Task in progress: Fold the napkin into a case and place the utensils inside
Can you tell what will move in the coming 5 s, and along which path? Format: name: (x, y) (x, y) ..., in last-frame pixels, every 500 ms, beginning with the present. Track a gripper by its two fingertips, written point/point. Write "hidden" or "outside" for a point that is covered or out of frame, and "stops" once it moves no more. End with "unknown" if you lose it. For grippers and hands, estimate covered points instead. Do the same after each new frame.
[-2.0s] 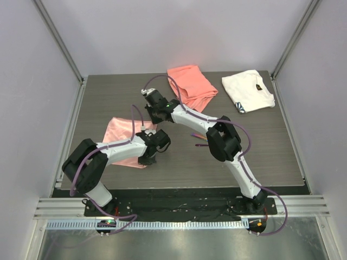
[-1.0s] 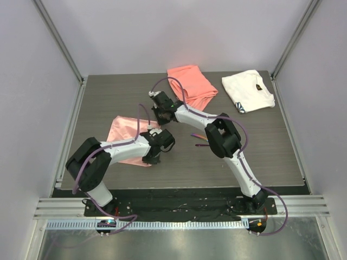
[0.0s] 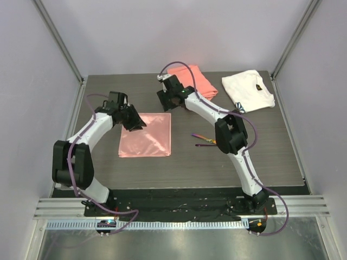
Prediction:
pink satin napkin: (145, 135) (145, 135) (145, 135) (145, 135) (145, 135) (145, 134) (146, 135) (146, 135) (147, 135) (151, 134) (154, 133)
robot's left gripper: (142, 127)/(145, 125) (138, 120)/(140, 117) (138, 122)/(140, 118) (145, 135)/(149, 133) (141, 136)/(144, 134) (140, 135)/(144, 133) (141, 135)/(144, 133) (140, 135)/(143, 133) (139, 136)/(143, 134) (134, 132)/(137, 129) (127, 140)/(134, 135)
robot's right gripper: (164, 108)/(174, 104) (159, 139)/(160, 139) (169, 149)/(169, 149) (167, 154)/(174, 154) (166, 155)/(171, 158) (165, 153)/(168, 156) (163, 155)/(166, 157) (165, 156)/(165, 156) (169, 151)/(169, 151) (177, 154)/(178, 154) (185, 135)/(193, 135)

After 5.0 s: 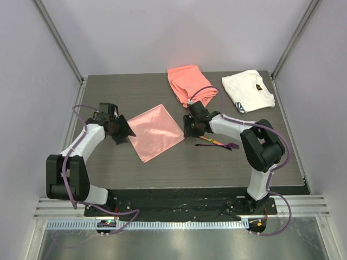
pink satin napkin: (154, 133) (154, 133) (154, 133) (154, 133) (154, 134) (153, 134) (153, 134) (155, 135) (159, 137) (163, 129) (163, 126)
robot's left gripper: (128, 140)/(135, 135) (120, 137)/(125, 131) (123, 131)/(126, 126) (123, 131)/(125, 127) (122, 134)/(124, 130) (118, 147)/(123, 139) (114, 131)/(120, 123) (112, 128)/(118, 121) (115, 129)/(121, 122) (122, 133)/(129, 125) (134, 130)/(141, 124)
robot's right gripper: (185, 136)/(192, 136) (176, 128)/(186, 126) (171, 132)/(180, 130) (175, 132)/(182, 131) (175, 127)/(182, 126) (175, 126)/(183, 124) (172, 126)/(182, 122) (144, 150)/(148, 148) (162, 153)/(164, 151) (171, 127)/(177, 124) (165, 134)/(172, 131)

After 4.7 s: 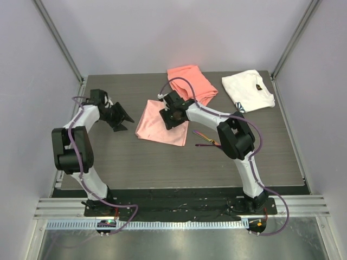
pink satin napkin: (164, 123) (162, 127) (160, 130) (158, 134) (158, 135) (158, 135) (158, 135) (158, 136) (158, 140) (157, 147) (158, 146)
robot's left gripper: (127, 128)/(134, 122) (136, 131)/(142, 126) (137, 139)/(142, 134) (135, 148)/(136, 147) (135, 152)/(136, 151) (125, 147)/(131, 141) (122, 144)/(128, 138) (120, 142)/(125, 136) (118, 142)/(123, 135) (118, 142)/(123, 135) (121, 146)/(126, 138)
robot's right gripper: (167, 129)/(174, 125) (165, 135)/(172, 132) (164, 136)/(171, 134) (161, 143)/(168, 140) (157, 149)/(167, 138) (155, 155)/(155, 140) (160, 160)/(158, 147) (159, 159)/(158, 151) (155, 158)/(155, 158) (154, 169)/(154, 169) (156, 159)/(156, 159)

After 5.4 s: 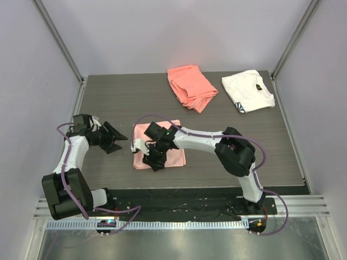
pink satin napkin: (159, 145) (158, 146) (157, 148) (157, 153) (160, 147) (165, 144) stops
robot's left gripper: (121, 147)/(127, 138) (122, 147)/(127, 138) (122, 147)/(127, 139) (123, 147)/(129, 139) (131, 141)/(138, 138) (143, 138)/(150, 141) (155, 148)/(160, 154) (153, 151)/(158, 157) (151, 148)/(156, 154) (151, 153)/(152, 153) (148, 151)/(148, 151)
robot's right gripper: (155, 170)/(155, 161) (159, 168)/(158, 154) (155, 163)/(155, 162) (157, 165)/(157, 165) (162, 159)/(161, 159) (166, 155)/(166, 155) (166, 155)/(166, 155) (166, 155)/(166, 155) (166, 155)/(166, 155) (165, 156)/(165, 155) (172, 146)/(175, 140)

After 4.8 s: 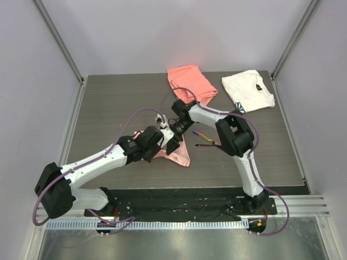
pink satin napkin: (164, 146) (162, 142) (161, 139) (161, 138) (161, 141) (160, 143) (158, 145) (157, 146) stops
robot's left gripper: (150, 152)/(150, 152) (145, 149)/(145, 149) (147, 149)/(147, 149) (147, 150)/(147, 150) (144, 147)/(144, 147) (135, 138)/(145, 138) (121, 150)/(136, 139) (121, 156)/(134, 145) (127, 157)/(138, 147) (134, 148)/(136, 147) (133, 141)/(133, 141)
robot's right gripper: (167, 154)/(168, 150) (180, 153)/(186, 142) (178, 164)/(182, 147) (177, 155)/(179, 141) (174, 155)/(174, 155) (170, 164)/(170, 164) (167, 162)/(167, 162) (166, 164)/(166, 164) (165, 163)/(165, 163) (165, 164)/(165, 164) (163, 170)/(166, 164)

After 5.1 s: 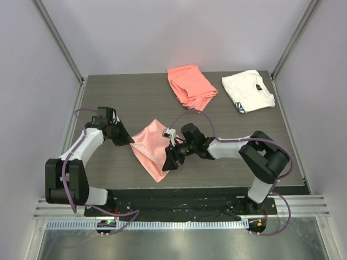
robot's left gripper: (133, 142)/(133, 142) (131, 139)/(131, 139) (129, 140)/(129, 140) (128, 140)/(128, 140) (130, 134)/(130, 134) (130, 134)/(130, 134) (139, 132)/(140, 131) (137, 134)/(137, 134) (137, 134)/(137, 134) (134, 137)/(134, 137) (139, 135)/(139, 135)
robot's right gripper: (163, 169)/(166, 162) (154, 143)/(155, 142) (146, 146)/(146, 146) (137, 139)/(137, 139) (142, 142)/(142, 142) (149, 147)/(149, 147) (150, 149)/(154, 146) (149, 176)/(154, 162) (148, 175)/(151, 168) (147, 175)/(147, 175) (155, 168)/(155, 168)

